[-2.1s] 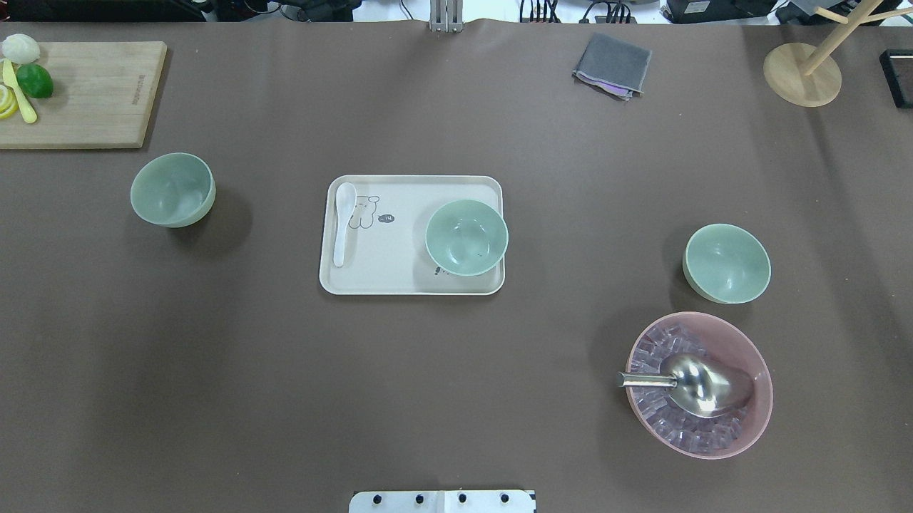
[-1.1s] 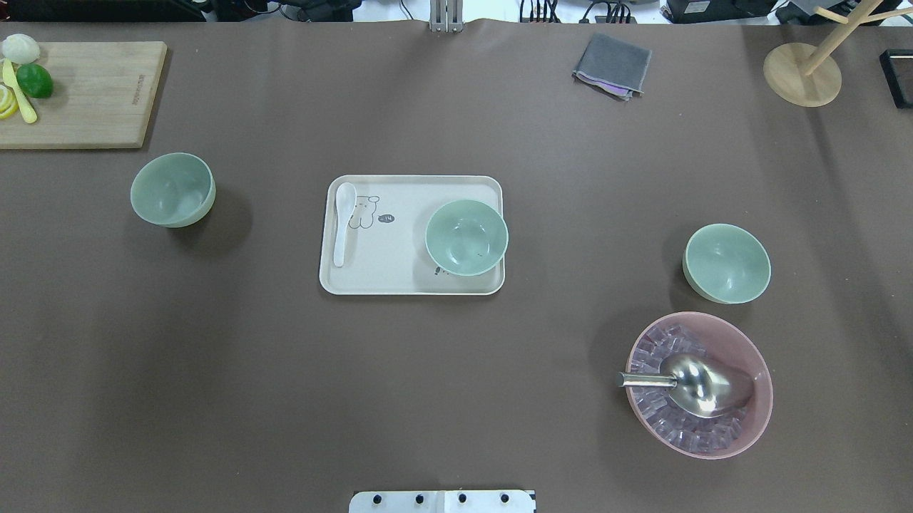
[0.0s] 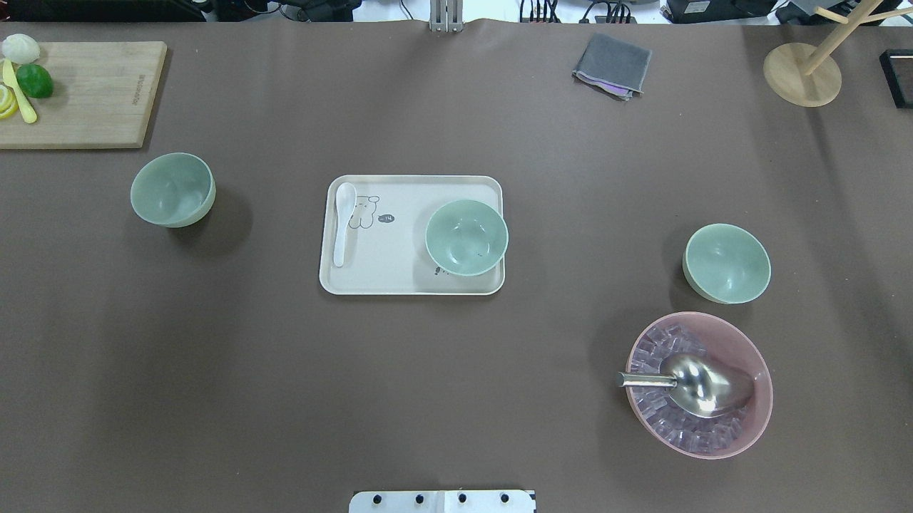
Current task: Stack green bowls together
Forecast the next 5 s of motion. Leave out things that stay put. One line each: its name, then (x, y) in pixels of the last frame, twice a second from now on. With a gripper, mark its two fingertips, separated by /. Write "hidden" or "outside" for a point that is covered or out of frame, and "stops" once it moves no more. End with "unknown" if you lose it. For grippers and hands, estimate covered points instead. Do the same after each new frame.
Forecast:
robot's left gripper: outside outside outside outside (53, 153)/(107, 153) (94, 174)/(144, 174) (113, 187)/(155, 188) (125, 190)/(150, 191) (127, 192)/(147, 192) (127, 193)/(145, 194) (134, 195)/(140, 195)
robot's right gripper: outside outside outside outside outside outside outside (907, 176)/outside (901, 176)/outside stops

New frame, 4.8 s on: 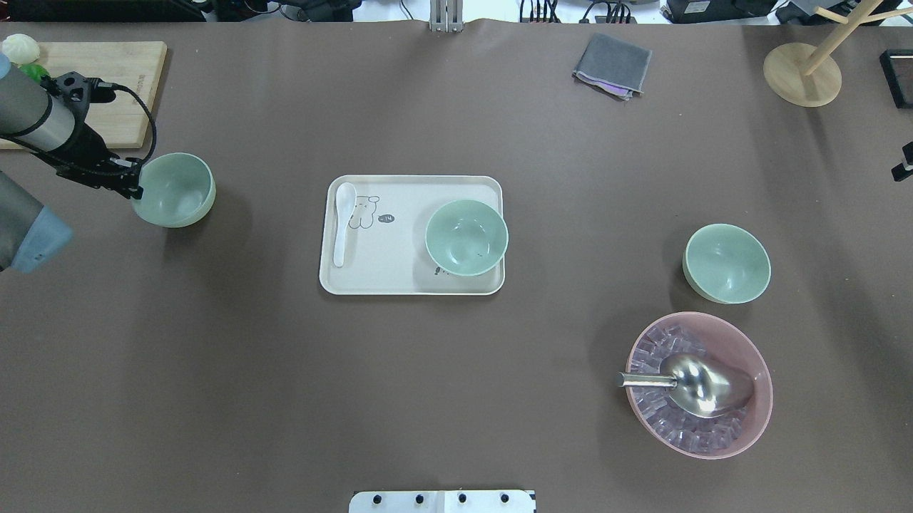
green bowl: (174, 190) (173, 195) (182, 176) (205, 149) (220, 126) (235, 112) (250, 100) (254, 97) (255, 96) (271, 99) (336, 118)
green bowl: (726, 264) (726, 264) (726, 264) (726, 264) (726, 264) (726, 264) (726, 264) (727, 268) (728, 265) (731, 241) (732, 207)
robot's left gripper: (131, 194)/(142, 194) (137, 193)/(139, 193) (139, 177)/(141, 177) (165, 147)/(167, 147) (189, 120)/(191, 119) (209, 108)/(211, 108) (210, 107)/(213, 107) (211, 107)/(213, 106) (210, 107)/(213, 106) (218, 105)/(220, 104) (292, 134)/(294, 133)
robot's right gripper: (898, 177)/outside (897, 177)/outside (879, 166)/outside (783, 174)/(837, 179) (743, 202)/(795, 204) (743, 244)/(794, 243) (745, 268)/(789, 266) (758, 271)/(773, 271) (763, 269)/(765, 269) (771, 238)/(773, 239) (772, 211)/(775, 211)

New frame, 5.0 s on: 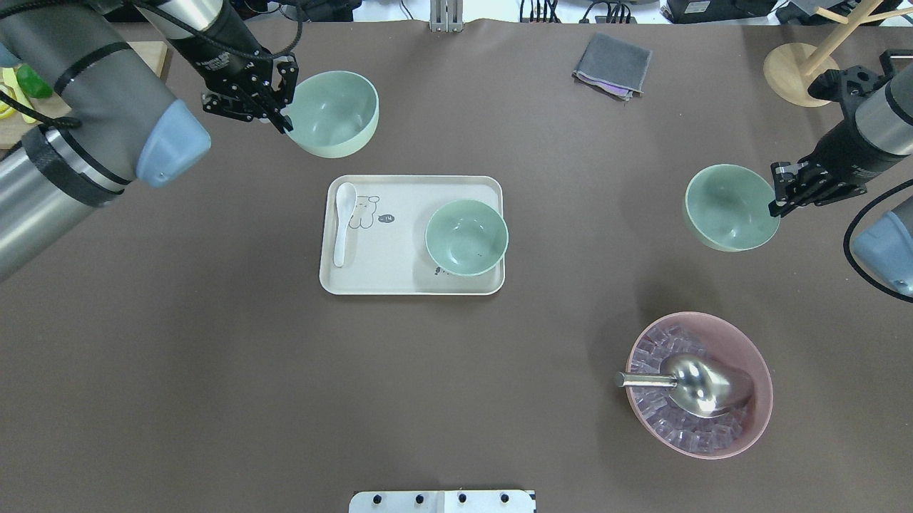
green bowl: (331, 114) (396, 164) (443, 203) (464, 219) (467, 225) stops
green bowl: (732, 208) (728, 199) (725, 192) (721, 190) (718, 188) stops
robot's left gripper: (285, 129)/(288, 128) (352, 181)/(355, 180) (398, 217)/(400, 216) (419, 232)/(421, 231) (421, 236)/(423, 236) stops
robot's right gripper: (772, 212)/(775, 212) (769, 203)/(772, 203) (765, 197)/(768, 198) (762, 194)/(764, 194) stops

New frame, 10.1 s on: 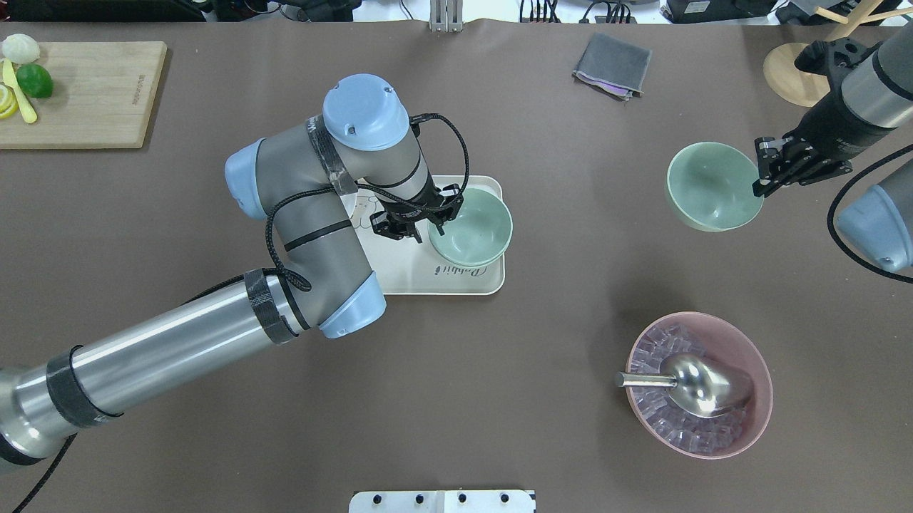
green bowl: (715, 185) (708, 183) (669, 157) (585, 170) (532, 171) (485, 184) (475, 207) (473, 217) stops
robot's left gripper: (423, 237)/(438, 232) (407, 234)/(458, 216) (366, 207)/(421, 193) (266, 168)/(325, 161) (240, 158)/(300, 152) stops
robot's right gripper: (756, 191)/(759, 192) (753, 190)/(756, 190) (712, 163)/(715, 163) (627, 174)/(629, 174) (565, 171)/(568, 171) (528, 183)/(531, 183) (518, 203)/(521, 203) (517, 213)/(520, 213) stops

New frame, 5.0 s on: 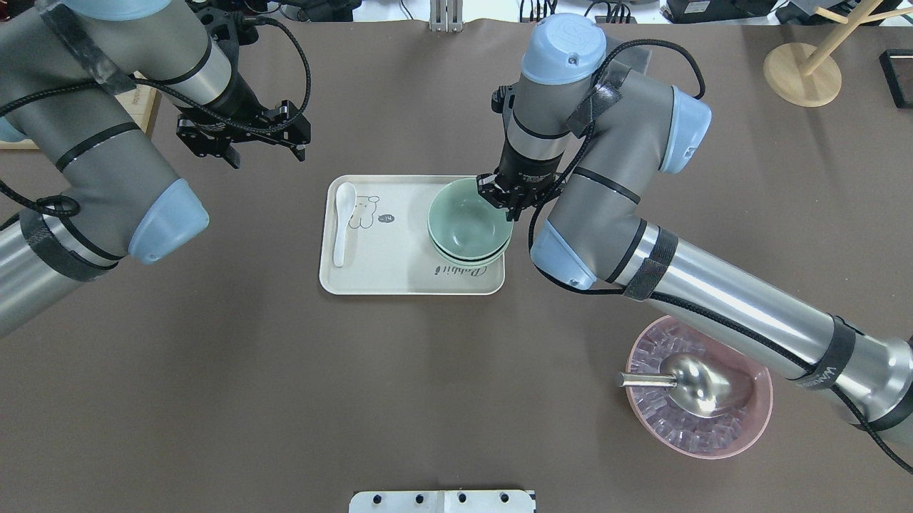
robot's left gripper: (242, 162)/(301, 156) (242, 163)/(301, 157) (242, 163)/(301, 157) (243, 163)/(301, 157) (242, 164)/(301, 157) (243, 164)/(301, 158) (214, 142)/(275, 137) (79, 85)/(145, 91) outside/(43, 92) outside outside
robot's right gripper: (513, 214)/(515, 214) (513, 214)/(516, 214) (513, 213)/(516, 213) (513, 213)/(515, 213) (511, 212)/(515, 212) (491, 206)/(529, 205) (513, 174)/(570, 177) (658, 146)/(716, 144) (859, 133)/outside outside outside

